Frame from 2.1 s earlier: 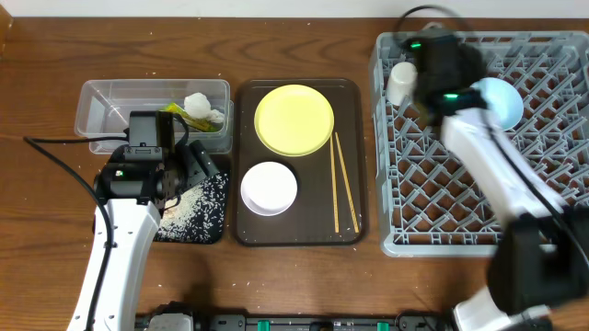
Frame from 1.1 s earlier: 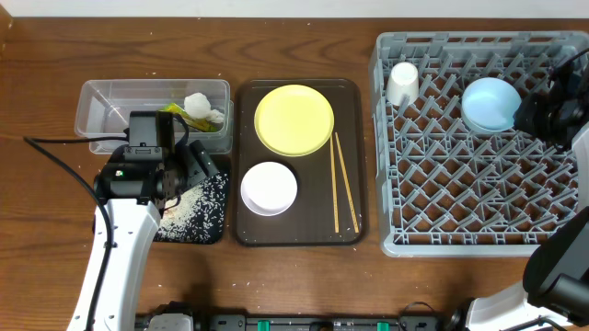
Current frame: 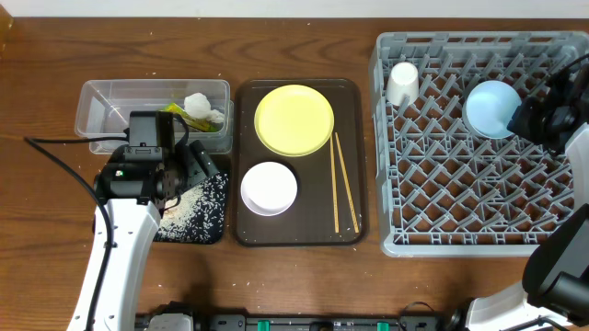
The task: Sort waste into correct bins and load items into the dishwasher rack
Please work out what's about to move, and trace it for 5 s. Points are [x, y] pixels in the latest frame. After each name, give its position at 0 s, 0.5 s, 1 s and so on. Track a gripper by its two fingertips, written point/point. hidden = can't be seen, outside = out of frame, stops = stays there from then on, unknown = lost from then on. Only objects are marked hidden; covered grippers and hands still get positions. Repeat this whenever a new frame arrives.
light blue bowl: [492, 109] [515, 93] [520, 76] [485, 89] [473, 96] stops
pale pink bowl: [269, 188] [269, 188] [269, 188] [269, 188] [269, 188] [269, 188] [269, 188] [275, 188] [276, 188] [276, 188] [301, 181]
right gripper: [509, 123]/[514, 131] [528, 87]/[532, 96] [523, 55]/[526, 64] [469, 52]/[466, 75] [451, 62]/[445, 87] [381, 109]/[382, 131] [285, 167]/[298, 187] [271, 180]/[286, 200] [276, 171]/[291, 192] [283, 177]/[296, 200] [312, 171]/[319, 186]

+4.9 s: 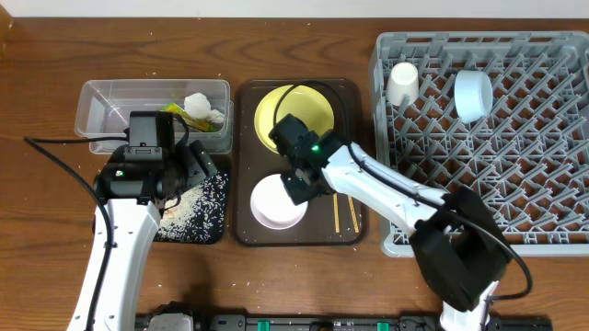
pale pink bowl: [279, 201] [364, 124] [500, 125] [507, 134] [502, 133] [500, 135] [489, 136] [463, 149] [456, 152] stops
right gripper: [287, 187]/[296, 202] [379, 129]/[383, 140] [498, 107]/[503, 114] [508, 116]/[511, 124] [504, 115]/[506, 123] [504, 118]/[505, 126] [493, 115]/[491, 124] [459, 118]/[454, 135] [405, 117]/[401, 139] [328, 143]/[339, 154] [308, 191]/[332, 185]

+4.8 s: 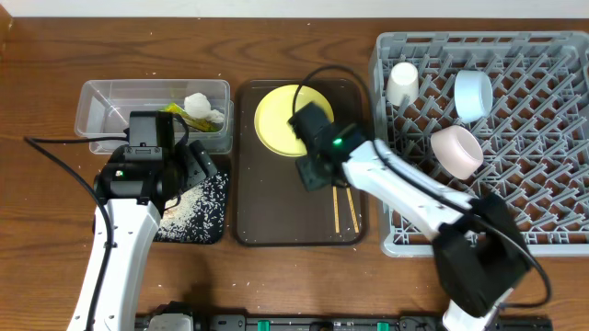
wooden chopstick: [334, 183] [334, 183] [334, 183] [332, 185] [355, 172] [408, 146] [419, 148] [422, 150] [424, 156] stops
yellow plate: [294, 120] [294, 120] [294, 120] [281, 118] [274, 116] stops
right gripper: [307, 188]/[329, 182] [309, 197]/[335, 190] [315, 191]/[339, 188] [322, 192]/[336, 190] [350, 175]/[359, 175] [404, 142]/[412, 143] [415, 145]/[423, 145] [412, 146]/[425, 146] [404, 147]/[427, 147] [360, 154]/[385, 153] [329, 170]/[353, 166]

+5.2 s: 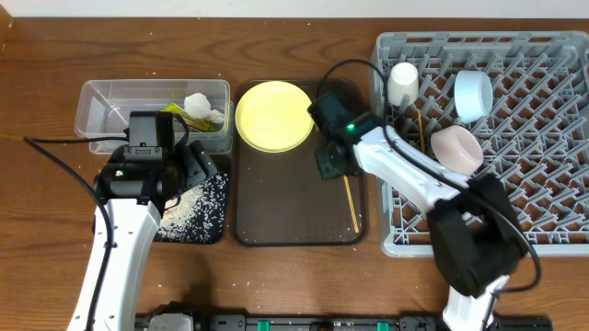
wooden chopstick: [347, 182] [343, 184] [356, 171] [408, 162] [424, 162] [415, 165] [413, 166] stops
yellow plate: [274, 116] [274, 116] [274, 116] [274, 116] [274, 116] [274, 116] [274, 116] [274, 116] [277, 119] [298, 138] [298, 138]
right gripper: [327, 177]/[351, 172] [334, 178]/[345, 175] [350, 163]/[358, 161] [402, 147]/[411, 146] [419, 147]/[428, 147] [401, 147]/[411, 149] [352, 138]/[361, 149] [303, 129]/[312, 148] [282, 138]/[290, 156] [309, 145]/[316, 163] [287, 132]/[298, 154]

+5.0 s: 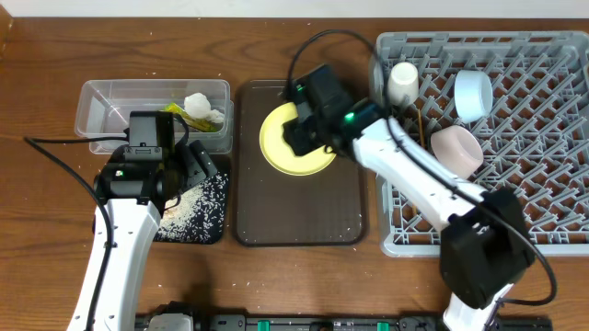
yellow plate: [298, 138] [299, 138] [311, 134] [363, 112] [415, 91] [428, 93] [418, 111] [422, 129] stops
right gripper: [287, 132]/[298, 154] [259, 163]/[275, 182] [276, 159]/[288, 176] [341, 125]/[349, 138] [405, 90]/[410, 99] [426, 84]/[430, 91] [423, 95]/[428, 103] [440, 100]/[447, 112] [455, 95]/[462, 114] [485, 99]/[483, 126] [492, 105]/[487, 138]

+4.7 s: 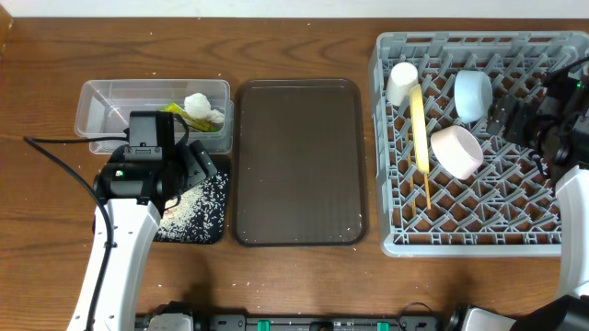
left gripper: [214, 173]/[198, 183] [214, 173]/[198, 183] [214, 173]/[198, 183] [214, 173]/[198, 183] [214, 173]/[198, 183] [214, 173]/[198, 183] [214, 173]/[198, 183] [214, 173]/[198, 183] [213, 173]/[198, 183] [212, 175]/[194, 185] [208, 177]/[181, 186]
right gripper: [497, 101]/[491, 131] [489, 107]/[484, 142] [481, 113]/[476, 154] [480, 127]/[467, 168] [509, 171]/[448, 192] [483, 173]/[424, 189] [464, 182]/[410, 195] stops

